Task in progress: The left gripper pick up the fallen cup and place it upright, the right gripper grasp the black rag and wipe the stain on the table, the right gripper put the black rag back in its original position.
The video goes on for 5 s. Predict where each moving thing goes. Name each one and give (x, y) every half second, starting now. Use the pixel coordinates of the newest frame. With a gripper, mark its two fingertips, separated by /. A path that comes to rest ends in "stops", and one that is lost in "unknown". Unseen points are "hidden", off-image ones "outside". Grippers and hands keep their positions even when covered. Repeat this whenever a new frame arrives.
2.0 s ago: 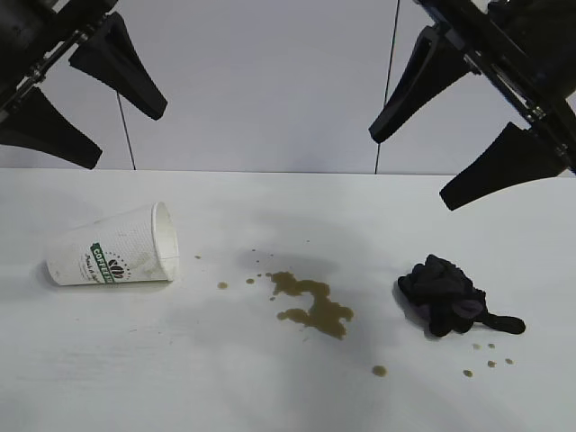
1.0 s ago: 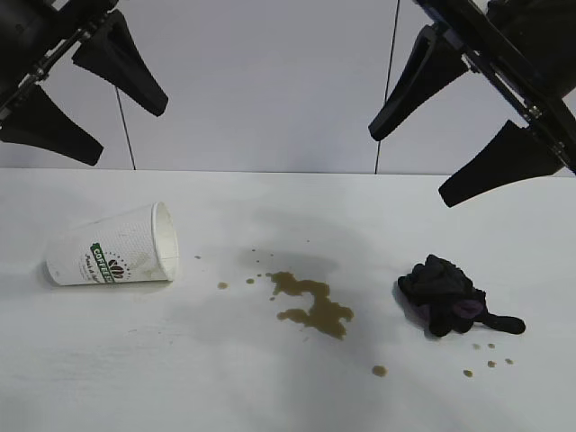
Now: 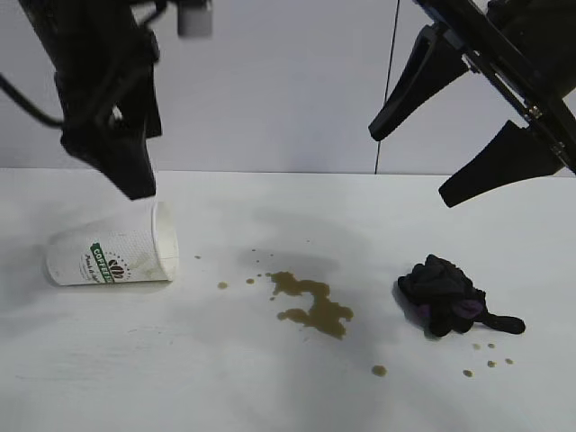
white paper coffee cup: (117, 247) (117, 247) (117, 247) (115, 247) (139, 204) (140, 112) (87, 110) (96, 182) (95, 199) (97, 206) (101, 218)
robot's left gripper: (150, 163)/(139, 202) (155, 200)/(139, 247) (164, 224)/(152, 271) (160, 235)/(152, 274) (196, 188)/(204, 220) (146, 52)/(160, 64) (88, 79)/(101, 93) (107, 159)/(117, 177) (109, 171)/(116, 200) (113, 186)/(119, 215) (114, 183)/(123, 213)

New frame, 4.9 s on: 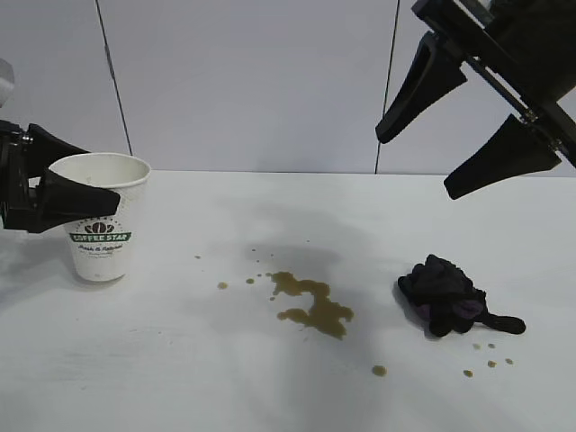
white paper coffee cup: (100, 213) (105, 230) stops
robot's left gripper: (114, 184)/(122, 213) (109, 210)/(113, 244) (69, 258)/(67, 294) outside outside stops
robot's right gripper: (395, 154)/(438, 186) (395, 154)/(437, 186) (395, 153)/(437, 186) (391, 149)/(433, 183) (390, 148)/(431, 182) (390, 150)/(432, 184) (390, 151)/(432, 184) (393, 153)/(434, 185) (403, 164)/(446, 192) (454, 212)/(493, 219) (457, 273)/(496, 273)

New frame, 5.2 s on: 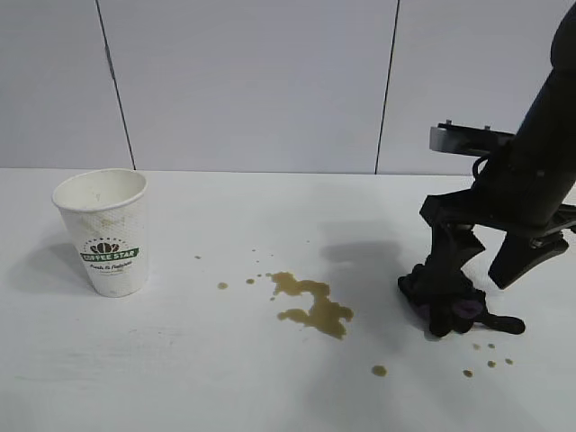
black rag: (449, 296) (452, 292) (456, 288) (455, 286) (438, 275) (304, 243) (236, 265) (209, 275) (264, 289) (282, 299) (311, 279)
robot's right gripper: (450, 285)/(489, 285) (451, 293)/(478, 293) (456, 289)/(469, 289) (452, 282)/(468, 282) (438, 261)/(442, 262) (299, 215)/(304, 215) (233, 245)/(238, 245) (201, 264)/(205, 264) (272, 278)/(276, 276) (258, 302)/(262, 300) (312, 270)/(316, 267)

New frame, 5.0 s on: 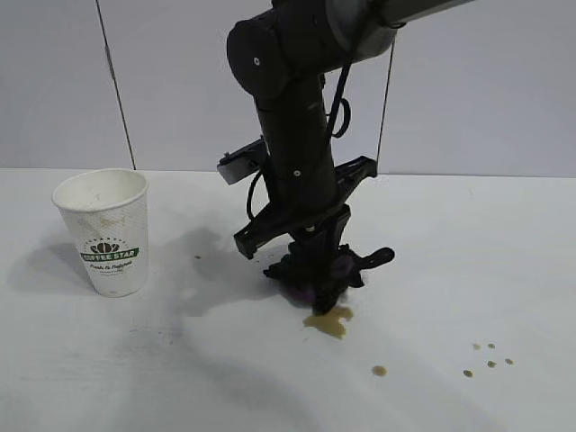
black rag: (320, 274) (257, 313) (292, 297) (314, 277) (271, 262) (312, 269) (296, 281) (294, 289) (321, 347) (365, 307) (361, 327)
robot's right gripper: (318, 264)/(322, 261) (246, 303)/(250, 301) (302, 285)/(306, 283) (309, 273)/(313, 272) (256, 252)/(260, 251) (314, 275)/(317, 274) (296, 284)/(299, 282) (295, 276)/(298, 274) (326, 346)/(328, 344) (369, 303)/(371, 300) (365, 318)/(367, 315)

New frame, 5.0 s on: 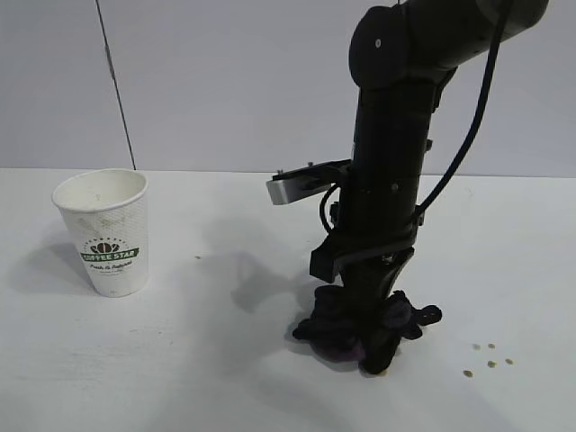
black rag: (361, 327) (413, 323) (447, 324) (433, 334) (454, 344) (503, 359) (522, 352) (433, 352) (401, 299) (389, 283) (378, 296)
robot's right gripper: (365, 318)/(367, 315) (405, 362)/(407, 358) (463, 305)/(467, 303) (431, 328)/(435, 326) (456, 306)/(459, 304) (502, 359)/(506, 356) (553, 347)/(557, 344) (414, 351)/(418, 349) (405, 259)/(409, 258) (372, 265)/(383, 263) (420, 232)/(462, 229)

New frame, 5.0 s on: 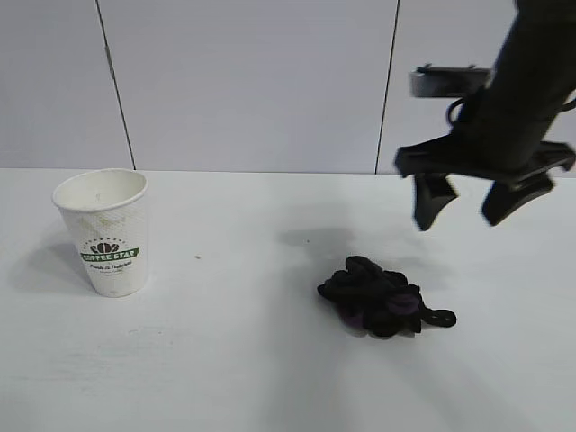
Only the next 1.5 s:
robot's right gripper: (441, 223)/(484, 219) outside outside outside

